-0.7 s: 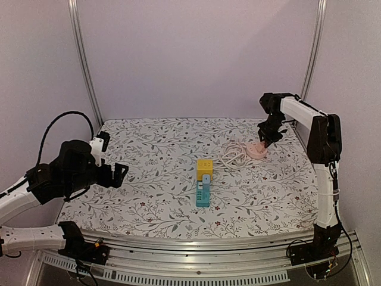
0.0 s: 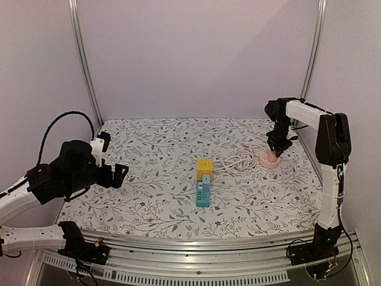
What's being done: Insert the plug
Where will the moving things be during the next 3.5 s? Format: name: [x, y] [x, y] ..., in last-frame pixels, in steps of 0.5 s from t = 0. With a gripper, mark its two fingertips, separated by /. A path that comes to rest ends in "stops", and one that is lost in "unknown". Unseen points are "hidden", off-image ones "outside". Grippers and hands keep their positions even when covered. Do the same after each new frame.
robot's left gripper: [105, 162]/[128, 169] [105, 163]/[128, 171] [105, 163]/[128, 171] [106, 162]/[129, 170] [107, 152]/[131, 159] [108, 140]/[133, 145] [105, 135]/[131, 137] [103, 134]/[128, 136]
robot's right gripper: [276, 154]/[279, 157] [277, 155]/[280, 159] [276, 158]/[279, 161] [273, 157]/[286, 168] [279, 141]/[296, 154] [266, 127]/[283, 140] [271, 118]/[284, 125] [273, 120]/[285, 126]

